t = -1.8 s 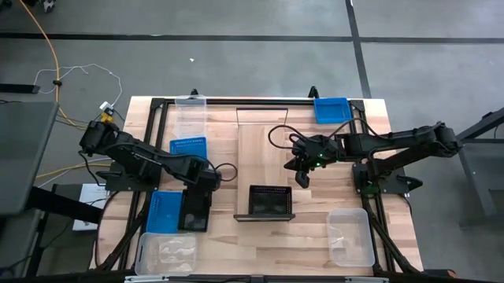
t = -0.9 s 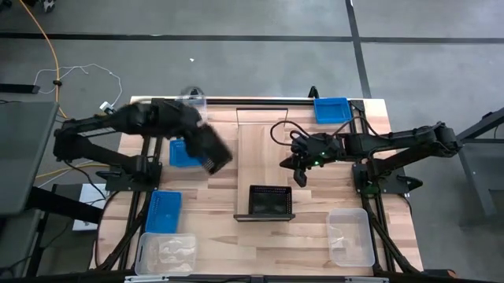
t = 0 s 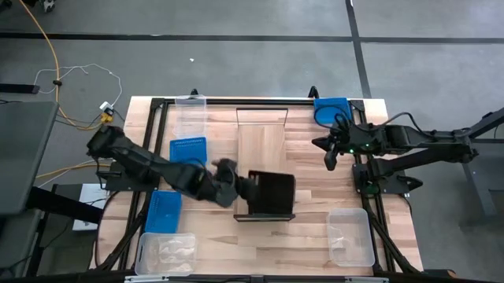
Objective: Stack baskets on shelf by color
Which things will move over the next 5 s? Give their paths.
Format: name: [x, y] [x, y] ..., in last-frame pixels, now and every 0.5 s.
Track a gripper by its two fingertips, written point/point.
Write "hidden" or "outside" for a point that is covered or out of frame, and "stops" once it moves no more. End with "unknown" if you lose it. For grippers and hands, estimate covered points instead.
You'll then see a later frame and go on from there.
black plastic basket: [271, 191] [269, 199] [269, 199] [269, 200] [269, 200] [269, 200] [269, 200] [269, 200] [269, 200] [265, 201] [262, 201]
robot's left gripper: [254, 183]/[254, 183] [250, 192]/[250, 192] [249, 193]/[250, 193] [247, 192]/[253, 194] [246, 178]/[250, 183] [256, 198]/[256, 198] [254, 197]/[254, 197] [253, 175]/[253, 175] [222, 145]/[222, 145] [214, 151]/[214, 151] [214, 151]/[214, 151]
robot's right gripper: [312, 142]/[312, 142] [311, 143]/[311, 143] [310, 144]/[310, 144] [310, 144]/[310, 144] [310, 145]/[310, 145] [309, 146]/[309, 146] [307, 143]/[307, 143] [309, 159]/[309, 159] [300, 197]/[300, 197] [289, 198]/[289, 198] [290, 195]/[290, 195]

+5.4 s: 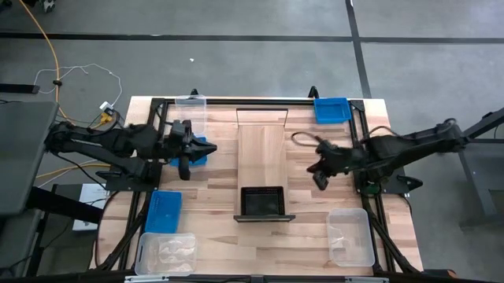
blue plastic basket: [188, 152] [188, 152] [188, 152] [189, 153] [195, 153] [223, 153] [245, 155] [257, 163] [260, 167] stops
robot's left gripper: [217, 147]/[217, 148] [198, 157]/[201, 167] [196, 157]/[196, 168] [191, 158]/[192, 167] [191, 163]/[191, 164] [216, 157]/[216, 157] [256, 170]/[256, 170] [262, 177]/[262, 177] [264, 179]/[264, 180] [265, 177]/[265, 183] [261, 148]/[262, 150]
robot's right gripper: [307, 170]/[307, 170] [307, 166]/[307, 166] [306, 166]/[306, 166] [306, 164]/[306, 164] [306, 164]/[306, 164] [305, 165]/[305, 165] [304, 164]/[304, 164] [304, 163]/[304, 163] [304, 163]/[304, 163] [304, 163]/[304, 163] [299, 163]/[299, 163]

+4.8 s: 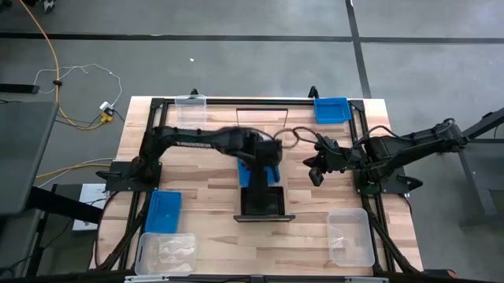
robot's left gripper: [262, 166]/[263, 174] [241, 131]/[241, 131] [223, 165]/[223, 165] [237, 171]/[237, 171] [243, 163]/[243, 163] [238, 158]/[238, 158] [225, 137]/[225, 137] [226, 145]/[226, 145] stops
robot's right gripper: [303, 162]/[303, 162] [287, 168]/[287, 168] [292, 156]/[292, 156] [303, 151]/[303, 151] [303, 151]/[303, 151] [305, 141]/[305, 141] [317, 124]/[318, 124] [317, 128]/[325, 123] [321, 127]/[328, 121] [317, 124]/[324, 117] [322, 127]/[328, 120]

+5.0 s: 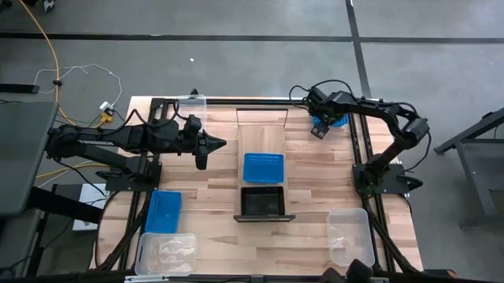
blue plastic basket: [330, 113] [334, 118] [315, 133] [297, 144] [281, 152] [265, 160] [264, 161] [264, 165] stops
robot's left gripper: [226, 142]/[226, 142] [226, 142]/[226, 142] [226, 142]/[226, 142] [223, 140]/[223, 140] [217, 135]/[217, 135] stops
robot's right gripper: [322, 127]/[328, 120] [325, 129]/[325, 129] [312, 140]/[312, 139] [267, 166]/[267, 166] [261, 174]/[261, 174] [264, 176]/[264, 176] [264, 176]/[264, 176] [265, 178]/[265, 176] [264, 180]/[265, 173] [264, 178]/[264, 176] [264, 183]/[264, 183]

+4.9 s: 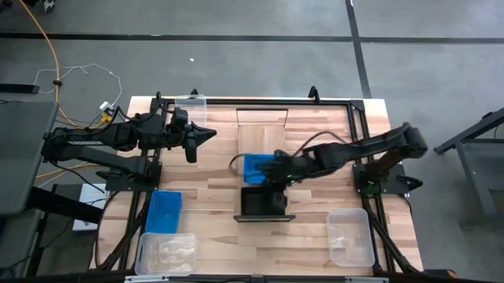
blue plastic basket: [263, 168] [263, 168] [264, 168] [264, 168] [264, 168] [264, 168] [264, 168] [264, 168] [264, 168] [266, 162] [267, 154]
blue plastic basket: [264, 168] [264, 168] [264, 168] [264, 168] [264, 168] [264, 168] [264, 168] [264, 168] [264, 168] [266, 161] [267, 153]
robot's right gripper: [262, 185]/[262, 185] [262, 185]/[262, 185] [264, 179]/[264, 179] [264, 186]/[264, 186] [263, 175]/[263, 175] [265, 180]/[265, 180] [263, 174]/[263, 174] [262, 180]/[262, 180] [261, 173]/[261, 173] [263, 175]/[263, 175] [260, 170]/[260, 170]

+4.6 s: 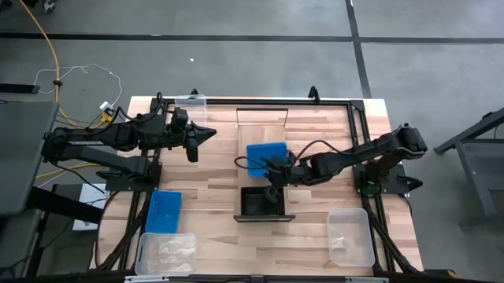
blue plastic basket: [267, 160] [267, 153] [266, 145] [266, 145] [267, 146] [268, 157] [267, 163] [266, 166] stops
blue plastic basket: [267, 159] [267, 151] [266, 144] [266, 145] [267, 145] [268, 156] [267, 163] [266, 166] stops
robot's right gripper: [265, 175]/[265, 175] [261, 167]/[261, 167] [271, 146]/[273, 140] [269, 149]/[269, 149] [264, 156]/[264, 156] [262, 166]/[262, 166] [260, 176]/[260, 176] [258, 182]/[258, 182] [250, 172]/[250, 172] [250, 172]/[250, 172] [249, 178]/[249, 178]

